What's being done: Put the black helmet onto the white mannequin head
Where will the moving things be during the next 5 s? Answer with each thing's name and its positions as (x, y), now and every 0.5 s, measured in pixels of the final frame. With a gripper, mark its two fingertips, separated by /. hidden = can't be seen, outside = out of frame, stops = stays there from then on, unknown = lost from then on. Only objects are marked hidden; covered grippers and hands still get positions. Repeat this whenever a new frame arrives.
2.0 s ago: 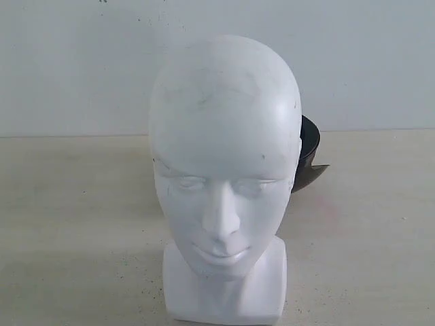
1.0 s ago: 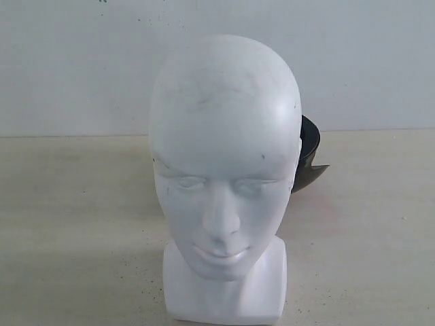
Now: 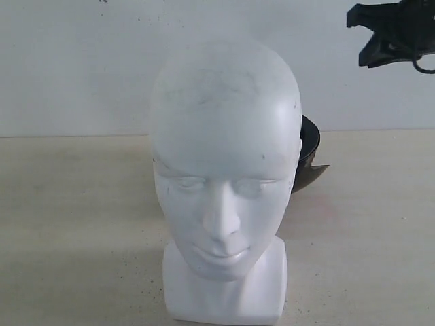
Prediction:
black helmet with tinted visor: (260, 156) (260, 156) (263, 158) (324, 172) (357, 192) (367, 205) (367, 203) (367, 202) stops
right gripper: (360, 61)/(369, 66) (302, 94)/(314, 109) (288, 102)/(303, 132) (339, 112)/(369, 145) outside outside outside (416, 166)/(432, 228) (390, 191)/(398, 237) (366, 206)/(370, 241) (348, 212)/(344, 248)

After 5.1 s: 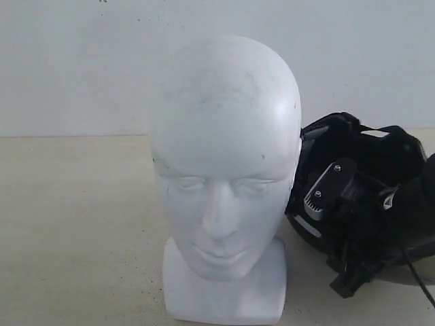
black helmet with tinted visor: (367, 198) (398, 126) (434, 0) hidden hidden hidden hidden (65, 31) (99, 62) (125, 71) (149, 74)
right gripper: (343, 214)/(336, 251) (360, 95)/(353, 129) outside outside outside outside outside (194, 0)/(204, 0) (216, 0)/(224, 8) (240, 0)/(243, 14) (265, 0)/(263, 19)

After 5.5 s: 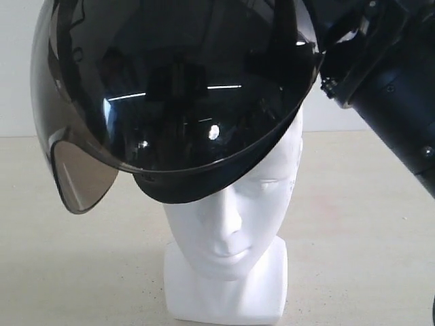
black helmet with tinted visor: (173, 78) (187, 96) (201, 114) (214, 132) stops
right gripper: (289, 0)/(282, 24) outside outside outside outside outside outside outside (407, 40)/(429, 57) (370, 42)/(397, 59) (338, 76)/(363, 92)

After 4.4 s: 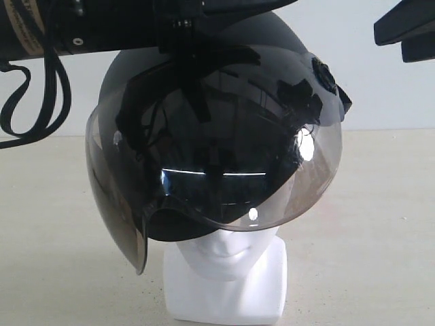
black helmet with tinted visor: (214, 132) (214, 132) (214, 132) (213, 130) (210, 119) (213, 120) (215, 121) (215, 121) (215, 121) (216, 121) (219, 123)
left gripper: (298, 0)/(288, 2) (298, 0)/(288, 2) (293, 1)/(284, 3) (257, 2)/(253, 7) (196, 2)/(193, 3) (210, 11)/(205, 15) (217, 16)/(212, 23) outside outside outside (184, 0)/(182, 0)
right gripper: (376, 35)/(404, 53) (344, 69)/(370, 85) (333, 92)/(350, 110) (333, 114)/(338, 124) (330, 159)/(336, 170) (335, 147)/(355, 160) (327, 120)/(351, 133) (299, 73)/(315, 82) (271, 26)/(279, 31) (228, 18)/(238, 26) (190, 32)/(204, 39)

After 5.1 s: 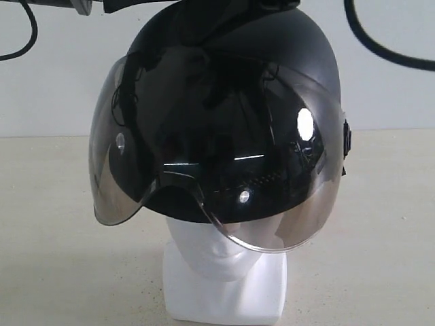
black helmet with tinted visor: (220, 123) (219, 136) (216, 141) (215, 141) (214, 141) (215, 140) (218, 139) (218, 139) (220, 139) (224, 140) (227, 141)
left gripper: (184, 0)/(182, 0) (180, 0)/(179, 0) (180, 0)/(179, 0) (180, 0)/(179, 0) (180, 0)/(179, 0) (180, 0)/(179, 0) (180, 0)/(179, 0) outside (135, 52)/(135, 46) (133, 55)/(133, 50) (124, 66)/(124, 61)
right gripper: (182, 35)/(197, 42) (162, 68)/(180, 78) (141, 129)/(170, 146) (147, 134)/(175, 150) (151, 138)/(180, 155) (153, 129)/(183, 155) (153, 115)/(187, 153) outside (391, 49)/(391, 68) (330, 26)/(334, 44) (331, 17)/(343, 34)

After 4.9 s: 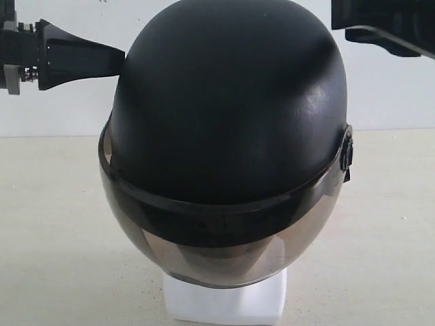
left gripper: (125, 65)/(125, 60) (118, 72)/(118, 68) (111, 79)/(111, 75) (12, 8)/(10, 3) outside outside outside outside outside outside outside
right gripper: (333, 17)/(347, 34) (323, 17)/(328, 33) (333, 5)/(336, 18) outside outside outside outside outside outside outside outside

